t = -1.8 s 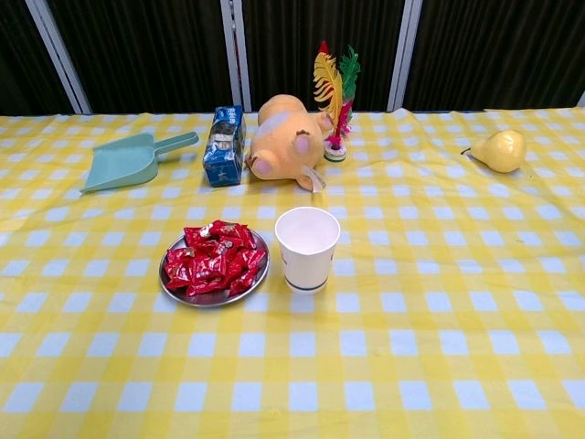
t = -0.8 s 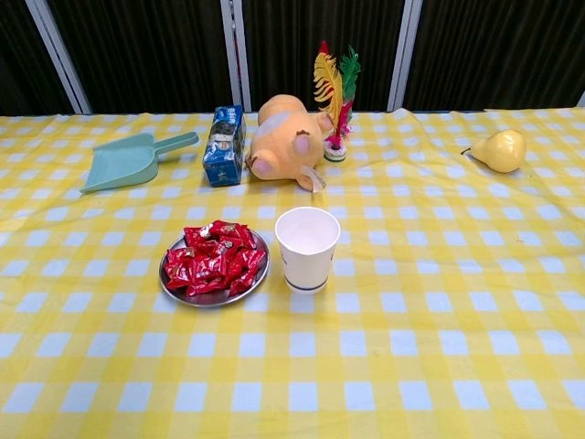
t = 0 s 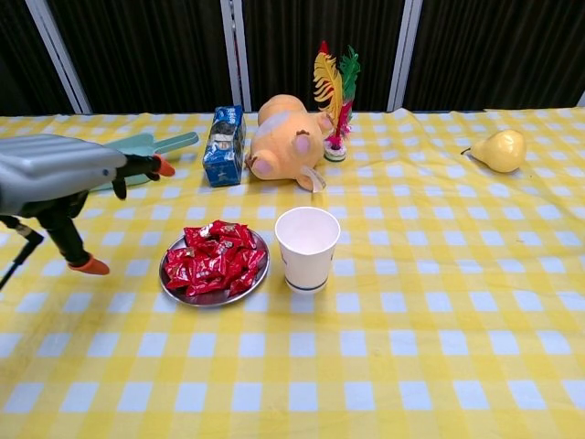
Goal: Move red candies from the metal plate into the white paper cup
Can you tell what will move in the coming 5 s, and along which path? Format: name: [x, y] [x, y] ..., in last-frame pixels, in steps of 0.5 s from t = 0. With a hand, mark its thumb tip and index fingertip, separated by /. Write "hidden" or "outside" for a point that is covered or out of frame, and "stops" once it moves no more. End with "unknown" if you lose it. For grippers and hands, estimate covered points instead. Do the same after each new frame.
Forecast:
red wrapped candy: [229, 232] [229, 232] [230, 237] [221, 247] [205, 226] [236, 184] [303, 183] [336, 210] [335, 225] [333, 232] [333, 235]
red wrapped candy: [181, 259] [181, 259] [179, 260] [172, 264] [166, 239] [199, 196] [265, 194] [301, 221] [294, 226] [288, 225] [287, 241]
red wrapped candy: [208, 267] [208, 267] [208, 268] [202, 262] [192, 232] [224, 191] [290, 192] [322, 219] [315, 223] [311, 223] [312, 241]
robot hand with orange fingertips: [109, 271]/[173, 173] [161, 275]/[208, 203] [190, 285]/[226, 230] [201, 279]/[220, 243] [200, 245]/[207, 225] [233, 203]/[240, 185] [300, 204]/[305, 186] [334, 232]/[336, 214] [326, 242]/[330, 223] [319, 246]/[328, 224] [320, 243]/[334, 210]

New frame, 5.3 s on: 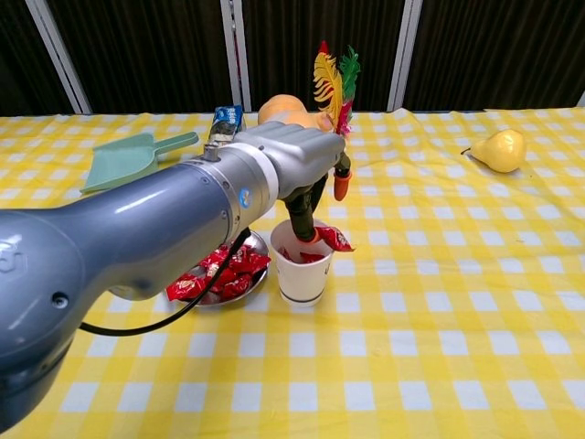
red wrapped candy: [335, 239] [346, 251] [363, 266] stops
red wrapped candy: [238, 253] [238, 253] [238, 253] [238, 253] [238, 254] [234, 254] [218, 242] [221, 203] [275, 183] [314, 212] [315, 234]
red wrapped candy: [219, 279] [219, 279] [219, 279] [219, 279] [220, 279] [223, 275] [220, 258] [229, 220] [284, 202] [321, 231] [314, 246]
robot hand with orange fingertips: [321, 240]/[339, 200] [317, 240]/[337, 199] [310, 237]/[332, 192] [231, 248]/[264, 193] [195, 282]/[228, 227] [216, 293]/[241, 246] [216, 270]/[225, 245] [223, 232]/[229, 214] [276, 214]/[284, 193] [313, 244]/[320, 223] [310, 257]/[318, 232]

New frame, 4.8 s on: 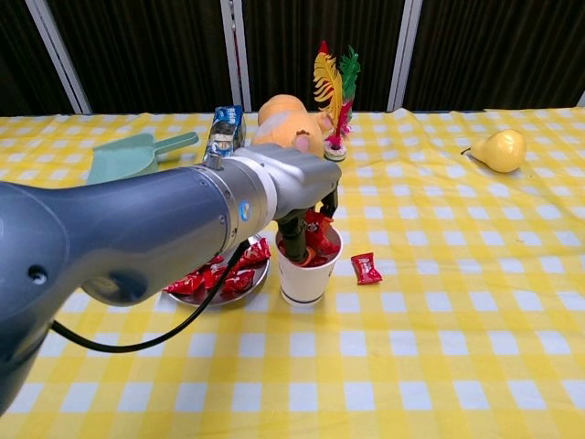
red wrapped candy: [316, 224] [314, 249] [316, 249] [316, 249] [316, 249] [316, 249] [316, 249] [316, 249] [316, 249] [316, 250] hidden
red wrapped candy: [322, 242] [303, 251] [303, 251] [303, 251] [303, 251] [303, 251] [303, 251] [303, 251] [303, 251] [303, 251] hidden
red wrapped candy: [252, 253] [252, 253] [252, 253] [252, 253] [252, 253] [252, 253] [250, 262] [239, 241] [256, 192] [297, 204] [309, 223]
red wrapped candy: [238, 282] [238, 282] [238, 282] [238, 282] [238, 282] [238, 282] [244, 277] [241, 256] [261, 209] [301, 222] [317, 242]
robot hand with orange fingertips: [313, 255]/[320, 232] [306, 261]/[314, 232] [302, 244]/[317, 207] [246, 236]/[275, 179] [198, 274]/[231, 219] [224, 295]/[250, 243] [236, 290]/[253, 260] [231, 269]/[244, 243] [252, 221]/[264, 193] [290, 235]/[304, 206] [303, 256]/[315, 226]

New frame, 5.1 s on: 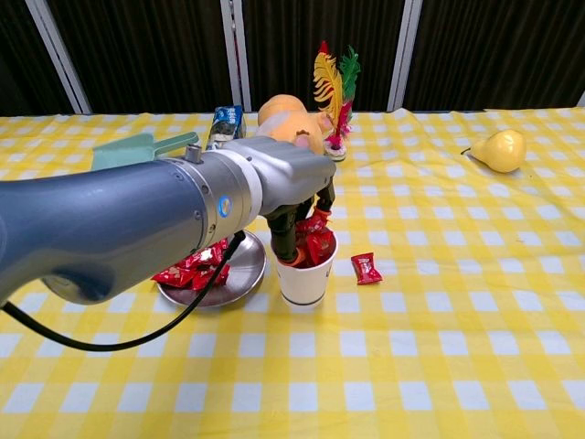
white paper cup: [303, 262] [303, 262] [303, 262] [303, 262] [303, 262] [303, 262] [304, 262] [310, 262] [303, 274] [298, 286] [297, 286]
red wrapped candy: [290, 262] [290, 262] [290, 262] [290, 262] [290, 262] [290, 262] [290, 262] hidden hidden [282, 286] [282, 286]
red wrapped candy: [310, 227] [296, 252] [297, 255] [297, 255] [297, 255] [297, 255] [298, 255] [302, 250] [294, 264] [290, 280] [290, 280]
red wrapped candy: [319, 245] [320, 247] [320, 247] [320, 247] [320, 247] [320, 247] [320, 247] [323, 244] [316, 260] [313, 278] [313, 278]
robot hand with orange fingertips: [304, 260]/[315, 230] [288, 249]/[299, 224] [276, 220]/[303, 177] [278, 240]/[317, 184] [272, 241]/[296, 208] [257, 255]/[308, 176] [278, 275]/[326, 208] [294, 273]/[324, 230] [284, 288]/[321, 239] [277, 297]/[325, 237] [276, 252]/[333, 185]

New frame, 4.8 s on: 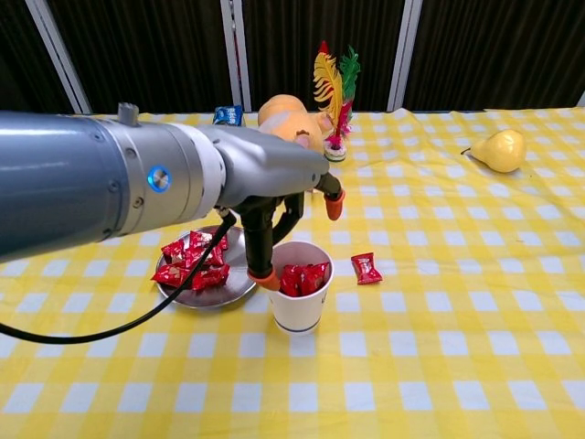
red wrapped candy: [367, 269] [367, 269] [367, 269] [367, 269] [367, 269] [371, 266] [377, 230] [367, 200] [315, 236] [316, 264] [299, 264]
robot hand with orange fingertips: [279, 288]/[334, 219] [272, 198]/[332, 134] [323, 216]/[373, 184] [338, 244]/[380, 219] [353, 268]/[384, 251] [363, 270]/[375, 260] [369, 235]/[381, 223] [359, 207]/[370, 192] [308, 243]/[320, 228] [303, 277]/[324, 253] [295, 251]/[332, 215]

